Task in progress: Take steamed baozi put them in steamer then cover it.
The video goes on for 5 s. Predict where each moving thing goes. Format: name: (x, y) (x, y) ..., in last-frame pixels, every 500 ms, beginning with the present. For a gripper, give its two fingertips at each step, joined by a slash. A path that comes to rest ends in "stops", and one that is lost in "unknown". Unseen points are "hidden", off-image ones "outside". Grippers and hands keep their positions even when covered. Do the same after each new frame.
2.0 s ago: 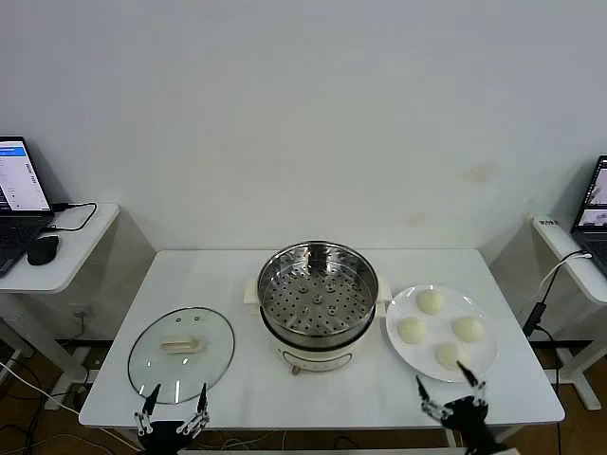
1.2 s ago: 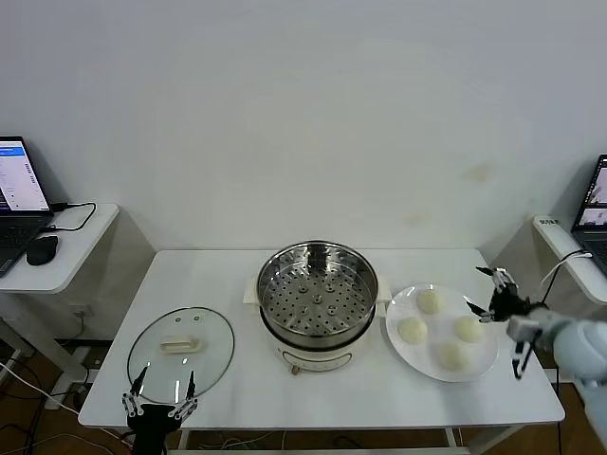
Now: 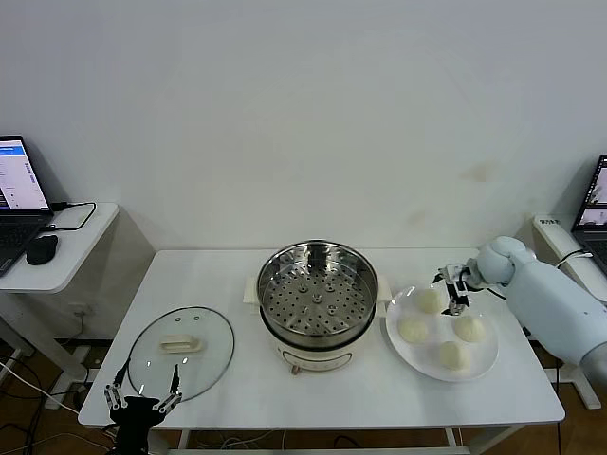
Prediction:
white baozi: (431, 301) (431, 301) (431, 301) (431, 287) (421, 242) (353, 230) (314, 259) (313, 267) stops
robot's left gripper: (129, 359)/(176, 365) (129, 358)/(176, 364) (130, 360)/(177, 366) (132, 359)/(179, 365) (131, 354)/(179, 360) (125, 350)/(172, 355) (116, 351)/(164, 355) (115, 351)/(163, 355) (115, 348)/(164, 352) (121, 342)/(170, 347) (117, 342)/(166, 347)
robot's right gripper: (436, 284)/(442, 313) (433, 289)/(438, 314) (434, 292)/(439, 312) (437, 268)/(442, 289) (402, 215)/(408, 237) (328, 230)/(342, 250) (305, 257)/(325, 269) (305, 262)/(330, 272) (319, 235)/(347, 257) (405, 245)/(422, 278) (443, 286)/(456, 320)

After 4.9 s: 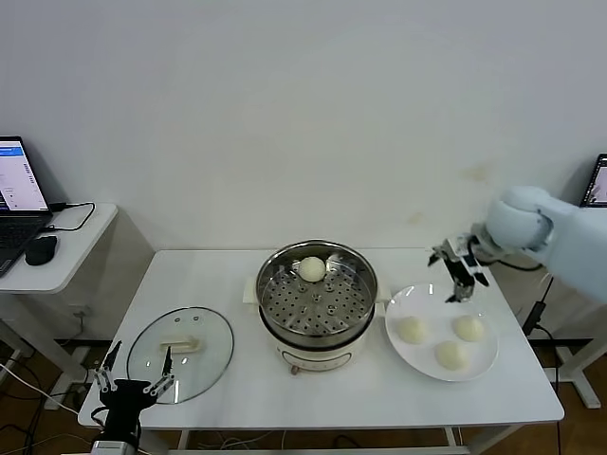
white baozi: (413, 330) (413, 330) (413, 330) (413, 329) (419, 308) (428, 282) (372, 262) (322, 265) (295, 283) (284, 292) (284, 292)
robot's left gripper: (119, 342)/(167, 347) (112, 347)/(161, 352) (110, 347)/(159, 352) (110, 348)/(158, 352) (110, 346)/(159, 350) (115, 339)/(164, 343) (111, 336)/(161, 339) (106, 334)/(156, 336) (103, 333)/(154, 336) (103, 333)/(154, 336) (110, 329)/(160, 333)
robot's right gripper: (440, 279)/(454, 313) (435, 305)/(446, 338) (415, 312)/(425, 343) (412, 317)/(420, 343) (420, 307)/(427, 331) (423, 257)/(429, 283) (363, 238)/(369, 265) (316, 258)/(319, 284) (293, 277)/(293, 302) (290, 271)/(291, 303) (341, 249)/(348, 283)

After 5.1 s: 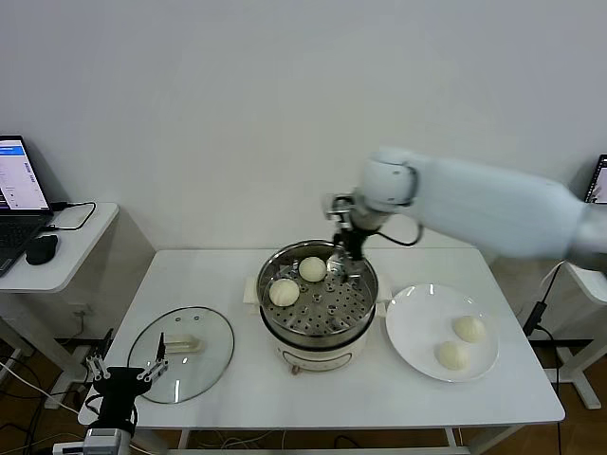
white baozi: (451, 355) (451, 355) (451, 355) (451, 355) (452, 355) (455, 347) (409, 314) (362, 281) (333, 282) (317, 307) (316, 318)
robot's left gripper: (112, 329)/(162, 333) (116, 334)/(165, 338) (114, 339)/(164, 343) (111, 342)/(160, 345) (111, 343)/(161, 346) (112, 339)/(162, 342) (110, 335)/(160, 339) (103, 335)/(154, 338) (98, 337)/(150, 338) stops
robot's right gripper: (359, 250)/(367, 284) (439, 284)/(451, 319) (461, 322)/(476, 357) (456, 336)/(469, 370) (450, 342)/(458, 368) (454, 333)/(462, 356) (438, 270)/(444, 293) (356, 249)/(368, 272) (310, 284)/(331, 302) (307, 305)/(333, 316) (303, 310)/(339, 321)

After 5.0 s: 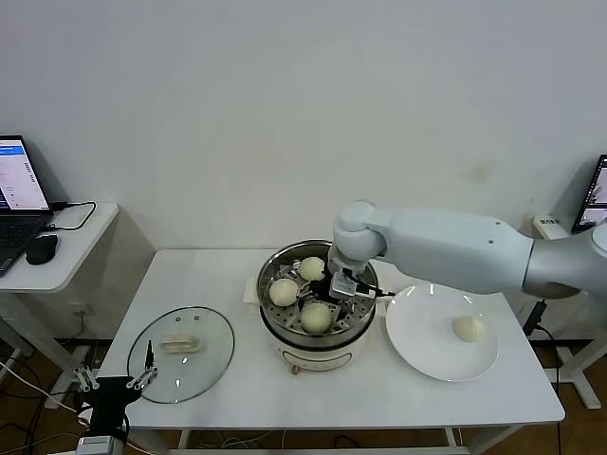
white baozi: (469, 329) (469, 329) (469, 329) (469, 329) (469, 329) (469, 329) (469, 324) (461, 305) (408, 265) (361, 263) (345, 281)
robot's left gripper: (97, 340)/(149, 340) (98, 334)/(149, 335) (108, 330)/(158, 334) (108, 335)/(158, 338) (106, 338)/(156, 341) (103, 340)/(154, 343) (103, 339)/(154, 342) (106, 333)/(157, 336) (114, 329)/(163, 333) (108, 329)/(157, 332) (104, 331)/(154, 334)
robot's right gripper: (303, 310)/(339, 321) (330, 267)/(360, 291) (418, 263)/(434, 298) (472, 297)/(486, 331) (478, 312)/(489, 344) (471, 316)/(480, 344) (472, 317)/(478, 337) (474, 292)/(479, 311) (416, 242)/(420, 263) (361, 255)/(362, 276) (351, 274)/(351, 294)

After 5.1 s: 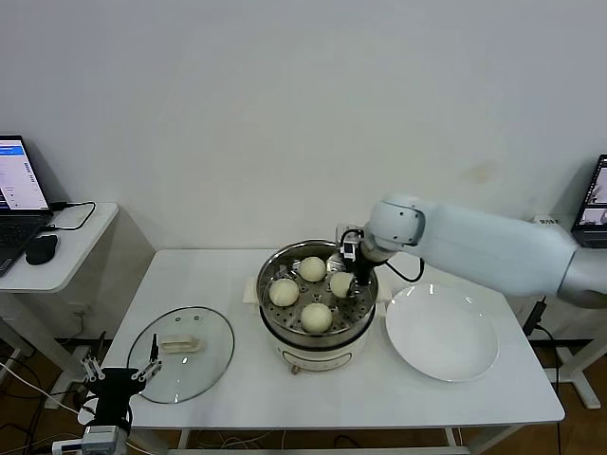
robot's left gripper: (104, 332)/(154, 334) (103, 331)/(153, 333) (108, 328)/(158, 331) (117, 333)/(165, 335) (130, 335)/(176, 339) (140, 326)/(173, 345) (163, 332)/(173, 356) (166, 324)/(170, 348) (172, 310)/(176, 334) (173, 312)/(178, 329) (170, 315)/(172, 318)
robot's right gripper: (351, 277)/(351, 296) (351, 271)/(350, 299) (357, 253)/(352, 287) (379, 230)/(358, 261) (444, 251)/(410, 268) (519, 326)/(479, 332) (544, 364)/(501, 364) (546, 381)/(502, 379) (542, 390)/(499, 388) (534, 393)/(492, 392) (529, 391)/(487, 392)

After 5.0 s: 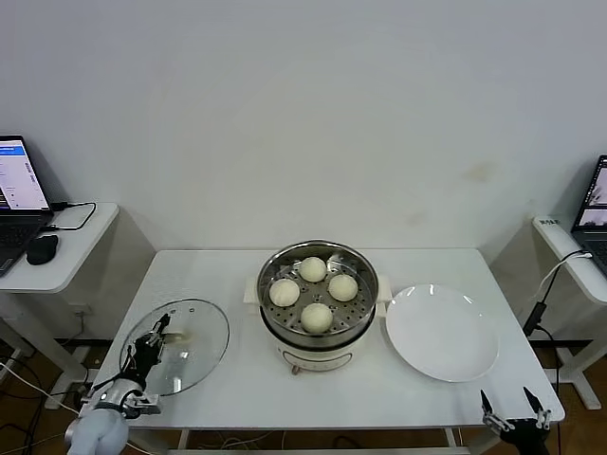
glass lid with cream handle: (175, 347) (186, 318) (197, 288) (231, 276) (280, 275) (306, 280) (318, 286) stops
robot's left gripper: (170, 315)/(172, 318) (139, 291)/(140, 294) (154, 247)/(156, 250) (224, 229)/(225, 232) (275, 233)/(276, 236) (302, 239)/(303, 242) (317, 246)/(317, 249) (314, 248)/(314, 251) (317, 249)/(317, 252) (316, 246)/(317, 255) (304, 242)/(311, 268)
robot's right gripper: (529, 391)/(487, 392) (521, 386)/(480, 389) (508, 382)/(468, 386) (497, 380)/(456, 385) (487, 379)/(447, 385) (483, 381)/(444, 387) (480, 381)/(441, 388) (479, 382)/(440, 389) stops

